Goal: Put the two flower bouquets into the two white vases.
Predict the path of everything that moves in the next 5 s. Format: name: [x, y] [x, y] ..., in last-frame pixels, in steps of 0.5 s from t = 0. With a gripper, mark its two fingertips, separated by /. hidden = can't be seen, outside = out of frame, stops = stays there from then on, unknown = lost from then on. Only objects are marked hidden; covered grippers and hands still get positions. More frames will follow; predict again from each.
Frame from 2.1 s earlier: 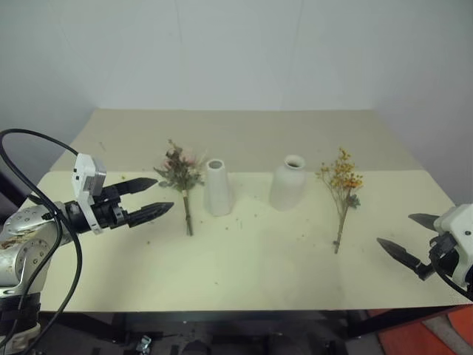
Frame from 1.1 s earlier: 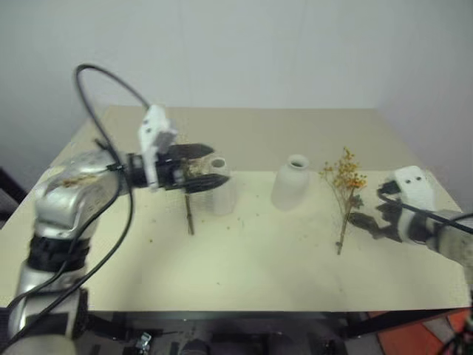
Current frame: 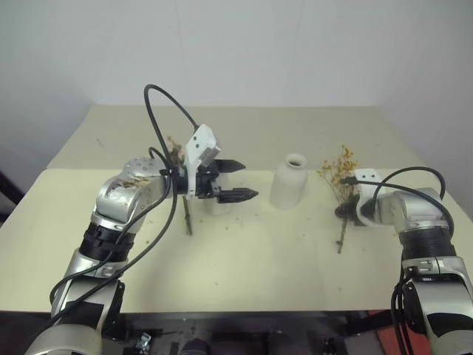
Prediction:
yellow flower bouquet: [342, 192] [355, 151] [381, 77] [364, 56] [342, 63] [320, 70] [310, 85] [307, 116] [305, 146] [307, 138] [307, 135]
left gripper: [246, 166]/[259, 193] [244, 164]/[259, 190] [242, 162]/[257, 187] [239, 160]/[254, 184] [233, 157]/[249, 181] [227, 154]/[245, 177] [226, 154]/[244, 177] [228, 155]/[246, 178] [230, 157]/[248, 179] [222, 159]/[240, 181] [201, 169]/[221, 188]
right gripper: [335, 212]/[351, 207] [351, 179]/[358, 177] [363, 114]/[369, 114] [336, 86]/[342, 88] [318, 100]/[324, 102] [299, 114]/[305, 115] [290, 125]/[300, 123] [283, 139]/[302, 130] [276, 153]/[305, 138] [292, 163]/[320, 149] [302, 193]/[326, 174]

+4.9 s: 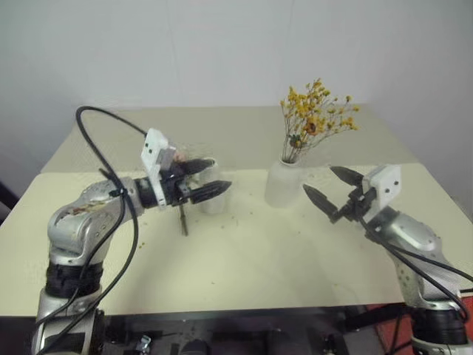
yellow flower bouquet: [307, 135] [309, 135] [313, 135] stops
pink rose bouquet: [179, 180] [180, 179] [183, 177] [184, 176] [184, 176] [176, 152] [156, 86] [153, 23] [193, 43] [201, 49] [207, 58]
left gripper: [215, 162]/[232, 183] [170, 184]/[197, 196] [165, 189]/[191, 194] [168, 192]/[191, 193] [178, 193]/[194, 194] [177, 175]/[184, 176] [166, 118]/[171, 119] [171, 48]/[176, 47] [204, 75]/[210, 74] [209, 81]/[215, 82] [214, 89]/[220, 91]
right gripper: [303, 184]/[330, 167] [291, 210]/[310, 184] [270, 208]/[285, 178] [262, 207]/[275, 176] [263, 206]/[277, 175] [265, 205]/[280, 175] [266, 204]/[283, 176] [265, 204]/[284, 178] [264, 200]/[286, 176] stops

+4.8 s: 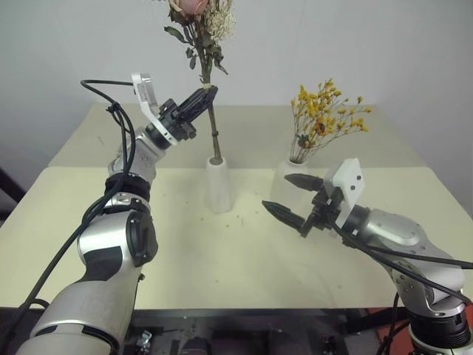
pink rose bouquet: [205, 53] [210, 64] [210, 72] [210, 80] [211, 84] [214, 92] [210, 98] [221, 114] [230, 124] stops
left gripper: [212, 86]/[218, 87] [217, 94]/[222, 96] [215, 104]/[221, 107] [214, 115]/[220, 117] [214, 122]/[221, 124] [216, 130]/[222, 133] [211, 137]/[223, 151] [202, 140]/[213, 161] [175, 143]/[183, 168] [146, 146]/[156, 173] [137, 148]/[149, 175]
right gripper: [262, 201]/[284, 177] [262, 202]/[285, 177] [262, 202]/[285, 178] [263, 201]/[286, 179] [263, 201]/[287, 179] [263, 203]/[287, 180] [262, 204]/[286, 182] [262, 205]/[286, 183] [273, 205]/[297, 185] [303, 212]/[327, 190] [335, 214]/[358, 192]

